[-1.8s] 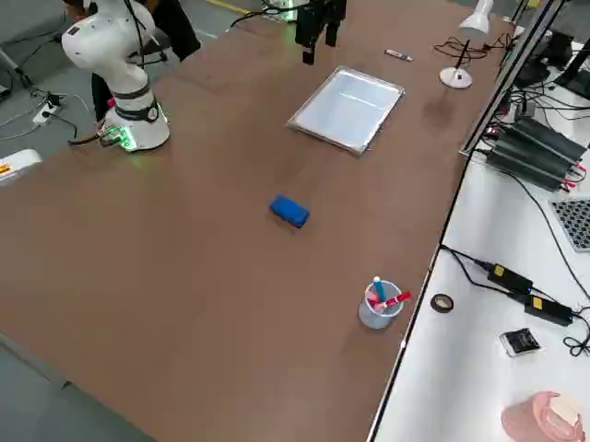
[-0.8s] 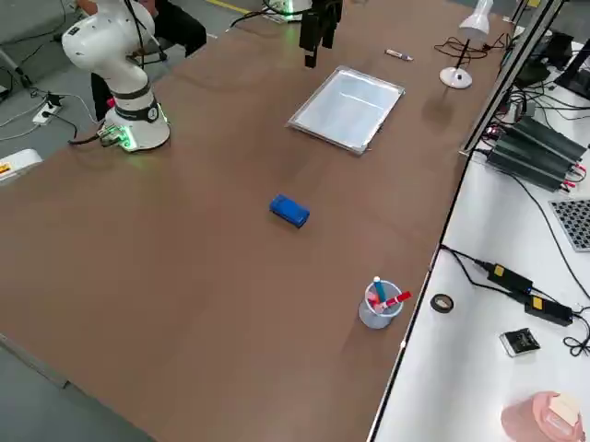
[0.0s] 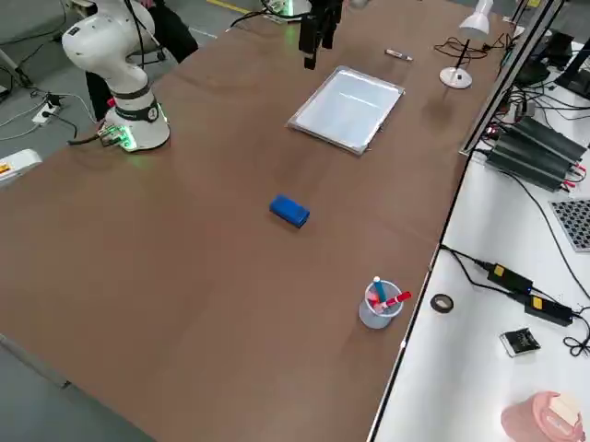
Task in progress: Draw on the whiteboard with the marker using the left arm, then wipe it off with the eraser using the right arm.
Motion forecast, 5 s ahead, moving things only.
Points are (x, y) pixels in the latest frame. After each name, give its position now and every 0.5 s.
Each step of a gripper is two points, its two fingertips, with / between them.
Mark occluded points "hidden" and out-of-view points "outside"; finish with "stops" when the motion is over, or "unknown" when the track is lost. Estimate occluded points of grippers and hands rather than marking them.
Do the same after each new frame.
white marker: (398, 55) (398, 55) (398, 55) (398, 55) (398, 55) (398, 55) (398, 55) (399, 55) (401, 53) (399, 52) (383, 48)
robot's left gripper: outside (408, 25)/(413, 17) (399, 41)/(404, 35) (395, 49)/(400, 43) (393, 52)/(397, 47) (391, 54)/(395, 50) (390, 55)/(394, 51) (391, 55)/(393, 53) (393, 54)/(395, 53) (391, 49)/(392, 48) (379, 43)/(378, 42)

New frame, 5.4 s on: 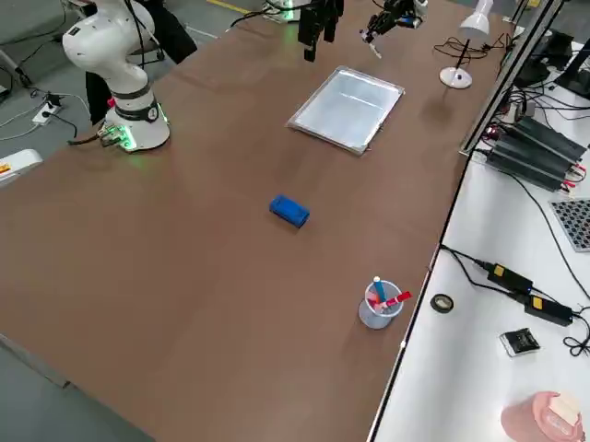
white marker: (371, 44) (366, 55) (357, 67) (348, 76) (339, 86) (335, 90) (334, 91) (336, 92) (337, 93) stops
robot's left gripper: (368, 41)/(365, 41) (367, 50)/(363, 49) (359, 69)/(355, 67) (349, 83)/(345, 81) (344, 86)/(340, 85) (339, 89)/(335, 87) (337, 92)/(334, 90) (338, 93)/(334, 91) (339, 93)/(335, 91) (343, 93)/(339, 92) (346, 92)/(343, 91)

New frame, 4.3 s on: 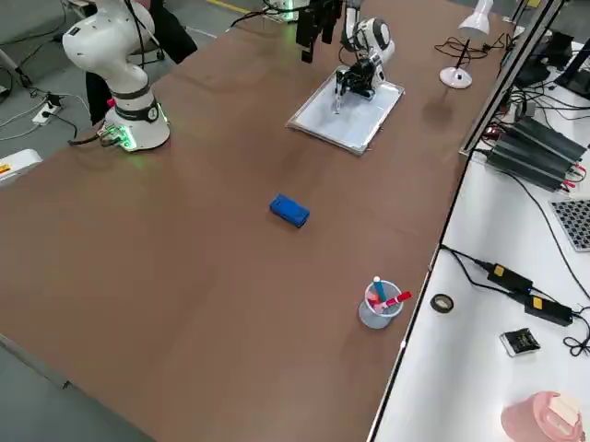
white marker: (338, 93) (340, 92) (342, 91) (344, 90) (346, 88) (348, 87) (355, 87) (363, 81) (378, 68) (395, 54) (409, 34)
robot's left gripper: (342, 93)/(338, 92) (345, 93)/(342, 91) (346, 92)/(342, 90) (345, 90)/(342, 88) (348, 89)/(344, 88) (351, 89)/(347, 87) (357, 90)/(353, 89) (366, 86)/(362, 84) (378, 73)/(375, 72) (393, 53)/(390, 52) (406, 30)/(404, 29)
robot's right gripper: (307, 61)/(326, 43) (307, 61)/(326, 43) (308, 61)/(326, 43) (308, 61)/(326, 43) (307, 61)/(325, 44) (307, 64)/(324, 46) (307, 64)/(324, 47) (306, 64)/(324, 47) (303, 66)/(321, 48) (295, 75)/(315, 58) (297, 99)/(315, 80)

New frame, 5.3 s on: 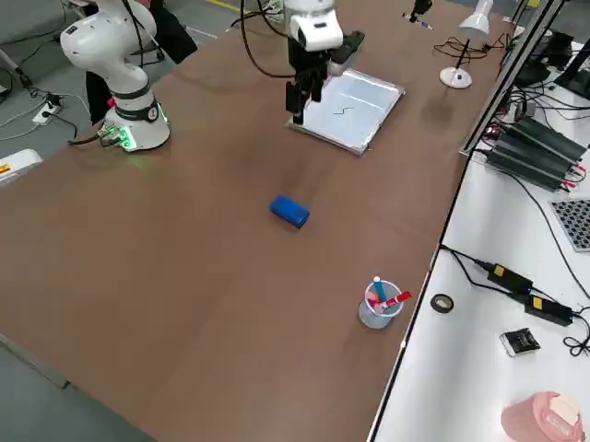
white marker: (418, 21) (415, 27) (413, 32) (411, 38) (407, 44) (402, 50) stops
robot's left gripper: (411, 21)/(410, 20) (411, 19)/(411, 17) (409, 26)/(411, 25) (403, 38)/(404, 36) (400, 45)/(401, 44) (394, 50)/(395, 49) (392, 52)/(393, 50) (390, 53)/(393, 51) (390, 54)/(394, 51) (389, 55)/(395, 49) (397, 51)/(404, 44)
robot's right gripper: (299, 122)/(316, 102) (297, 148)/(312, 127) (287, 169)/(301, 148) (282, 187)/(295, 167) (278, 208)/(292, 187) (273, 210)/(289, 190) (278, 207)/(294, 187) (280, 209)/(296, 190) (280, 215)/(296, 195) stops

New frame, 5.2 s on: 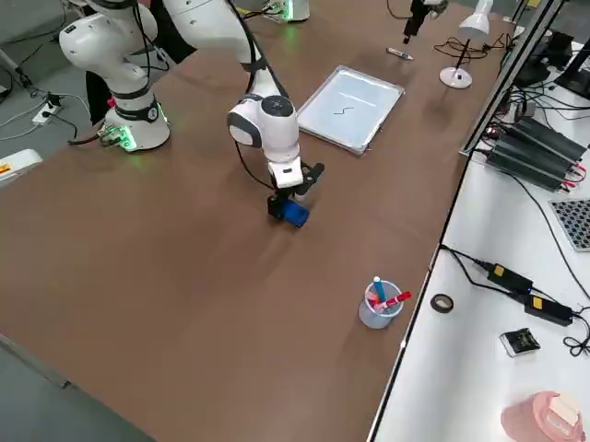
blue eraser: (289, 211) (291, 209) (293, 208) (295, 206) (313, 170) (332, 133) (346, 105) (342, 107) (338, 109) stops
robot's left gripper: (404, 43)/(412, 36) (428, 7)/outside outside outside outside outside outside outside stops
robot's right gripper: (281, 218)/(296, 199) (282, 218)/(295, 202) (284, 216)/(293, 205) (288, 212)/(297, 201) (312, 175)/(322, 166) (336, 126)/(346, 118) (340, 106)/(349, 98) (337, 104)/(345, 96) (333, 114)/(341, 106) stops

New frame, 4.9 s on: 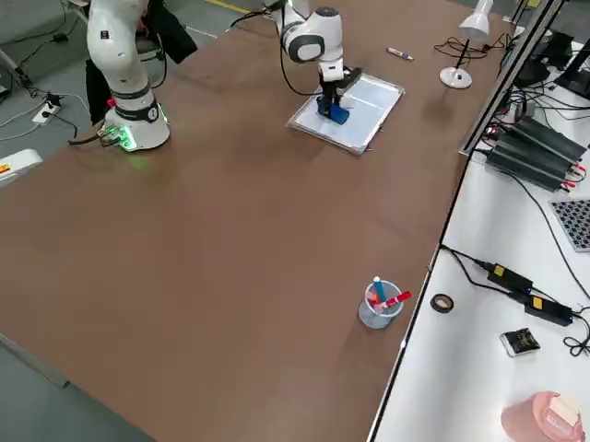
blue eraser: (334, 111) (338, 107) (342, 103) (346, 101) (349, 99) (351, 96) (347, 96) (341, 108) (337, 116) (340, 108) (343, 100)
robot's right gripper: (330, 117)/(338, 110) (333, 114)/(341, 106) (338, 108)/(346, 101) (341, 103)/(349, 95) (341, 100)/(350, 93) (347, 99)/(357, 92) (340, 103)/(348, 96) (331, 122)/(339, 115) (332, 121)/(340, 114) (338, 112)/(346, 105) (339, 105)/(347, 97)

